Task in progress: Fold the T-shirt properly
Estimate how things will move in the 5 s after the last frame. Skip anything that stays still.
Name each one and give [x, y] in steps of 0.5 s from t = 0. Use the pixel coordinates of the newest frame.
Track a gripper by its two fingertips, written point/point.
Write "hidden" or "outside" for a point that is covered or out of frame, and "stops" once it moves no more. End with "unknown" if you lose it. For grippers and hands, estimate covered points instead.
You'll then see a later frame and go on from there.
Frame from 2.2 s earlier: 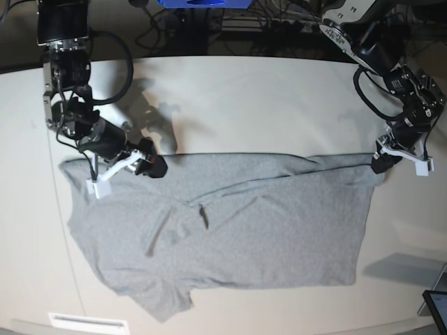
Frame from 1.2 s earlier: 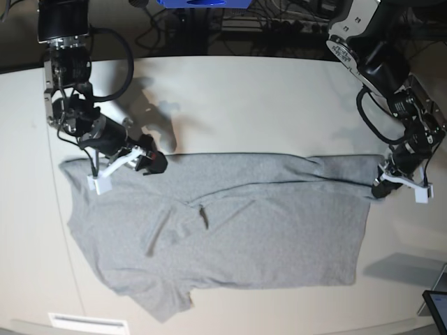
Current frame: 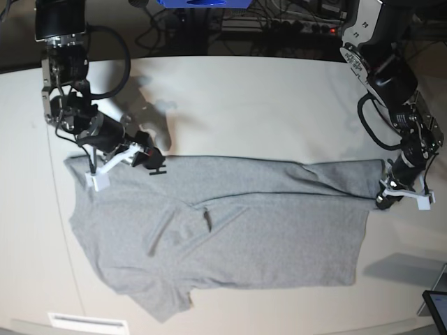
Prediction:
grey T-shirt: [218, 227] [218, 227] [218, 227] [218, 227] [218, 227] [218, 227] [218, 227] [218, 227] [219, 225] [221, 210] [224, 193]
robot's left gripper: [377, 206]/[377, 207] [357, 216]/[357, 217] [363, 200]/[362, 200] [380, 203]/[367, 208] [365, 167]/[350, 168] [377, 171]/[377, 171] [379, 174]/[367, 175] [379, 181]/[368, 182] [372, 165]/[361, 166] [375, 149]/[363, 147] [382, 125]/[370, 122]
robot's right gripper: [158, 165]/[148, 161] [161, 160]/[152, 158] [162, 160]/[152, 158] [162, 160]/[152, 158] [152, 161]/[142, 159] [133, 165]/[133, 165] [133, 169]/[120, 171] [132, 182]/[112, 186] [130, 174]/[112, 177] [131, 155]/[112, 157] [131, 134]/[111, 136]

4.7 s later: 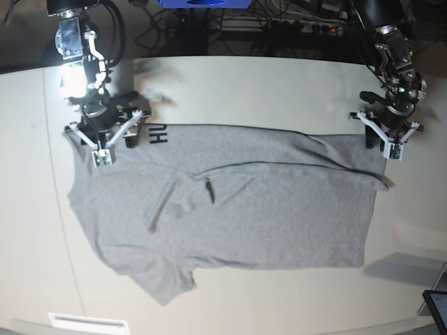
grey T-shirt: [221, 202] [227, 186] [228, 180] [228, 180] [228, 180] [228, 180] [228, 180] [228, 180] [229, 180] [233, 178] [237, 176]
robot's left gripper: [375, 140]/[364, 138] [386, 120]/[375, 116] [403, 119]/[392, 115] [411, 133]/[399, 130] [394, 142]/[382, 139] [393, 155]/[382, 153] [378, 177]/[366, 175] [401, 165]/[389, 163] [381, 133]/[369, 131] [383, 136]/[372, 134] [392, 127]/[380, 125]
robot's right gripper: [130, 144]/[111, 146] [131, 132]/[111, 134] [132, 128]/[112, 131] [132, 139]/[111, 142] [132, 142]/[111, 145] [132, 142]/[112, 145] [133, 141]/[112, 145] [133, 144]/[112, 147] [133, 145]/[112, 149] [132, 131]/[112, 134] [136, 127]/[116, 128]

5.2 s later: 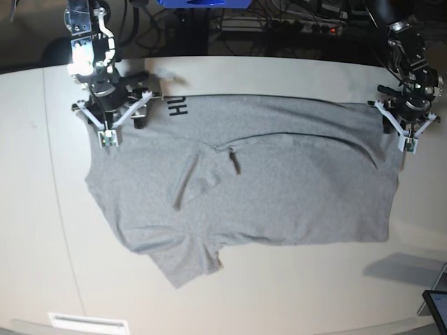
grey T-shirt: [238, 175] [244, 173] [244, 173] [244, 173] [244, 173] [243, 174] [238, 177] [233, 180] [218, 181] [207, 177] [206, 171]
robot's left gripper: [397, 128]/[386, 126] [410, 151]/[398, 150] [413, 160]/[401, 159] [414, 149]/[402, 148] [411, 151]/[399, 150] [411, 150]/[399, 149] [397, 152]/[385, 150] [397, 152]/[385, 150] [403, 153]/[391, 152] [404, 153]/[392, 152] [397, 160]/[385, 158]
robot's right gripper: [137, 127]/[117, 128] [129, 186]/[107, 188] [134, 223]/[115, 230] [125, 217]/[109, 223] [108, 234]/[90, 242] [121, 214]/[103, 221] [147, 164]/[127, 171] [143, 165]/[124, 170] [100, 171]/[81, 172] [89, 159]/[70, 158] [93, 140]/[74, 138]

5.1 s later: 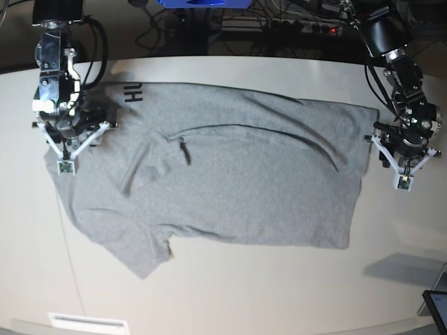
grey T-shirt: [206, 170] [206, 170] [209, 163] [211, 158] stops
robot's left gripper: [396, 162]/[384, 160] [367, 152]/[355, 149] [361, 142]/[349, 138] [380, 123]/[368, 119] [382, 123]/[371, 119] [388, 135]/[376, 131] [390, 133]/[378, 129] [416, 148]/[403, 145] [417, 144]/[405, 141] [413, 140]/[401, 137] [413, 140]/[401, 137]
robot's right gripper: [93, 140]/[74, 138] [93, 140]/[74, 138] [95, 140]/[76, 138] [95, 139]/[76, 137] [96, 135]/[77, 133] [97, 132]/[77, 130] [96, 149]/[76, 148] [95, 203]/[71, 207] [67, 201]/[47, 205] [75, 189]/[56, 191] [88, 194]/[69, 196]

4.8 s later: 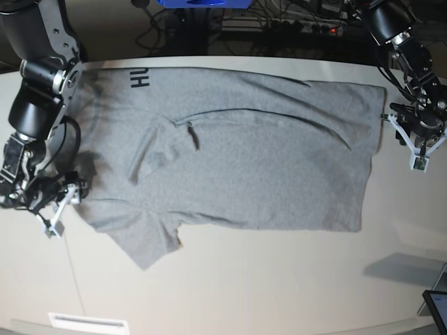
robot's left gripper: [413, 140]/[401, 137] [413, 140]/[401, 137] [410, 151]/[398, 149] [386, 199]/[375, 199] [367, 214]/[357, 216] [387, 210]/[363, 216] [364, 215]/[341, 221] [361, 217]/[338, 225] [346, 218]/[331, 222] [343, 214]/[342, 214] [351, 213]/[350, 213]
robot's right gripper: [84, 191]/[65, 193] [94, 195]/[82, 197] [88, 197]/[87, 197] [88, 195]/[87, 195] [88, 195]/[87, 195] [88, 194]/[87, 194] [88, 194]/[87, 194] [88, 194]/[87, 194] [88, 194]/[87, 194] [89, 194]/[87, 194] [100, 202]/[99, 202]

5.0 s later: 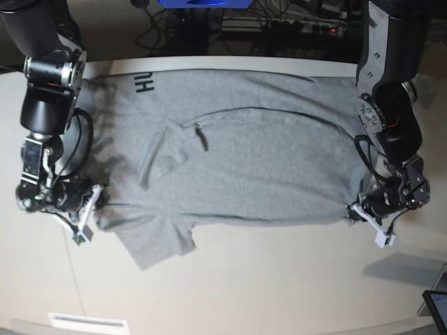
grey T-shirt: [220, 154] [216, 158] [213, 154] [213, 147] [211, 140] [209, 136] [207, 133] stops
robot's left gripper: [351, 213]/[350, 213] [351, 225]/[349, 225] [361, 209]/[360, 209] [371, 200]/[370, 199] [372, 170]/[370, 170] [357, 161]/[356, 160] [357, 162]/[356, 162] [353, 157]/[352, 156] [372, 171]/[355, 155] [382, 189]/[353, 164] [410, 188]/[377, 171]
robot's right gripper: [100, 202]/[99, 202] [83, 206]/[82, 206] [76, 208]/[75, 208] [72, 198]/[70, 199] [71, 177]/[70, 178] [66, 163]/[65, 164] [66, 158]/[65, 159] [68, 155]/[60, 158] [65, 154]/[50, 159] [42, 179]/[25, 183] [112, 213]/[96, 225]

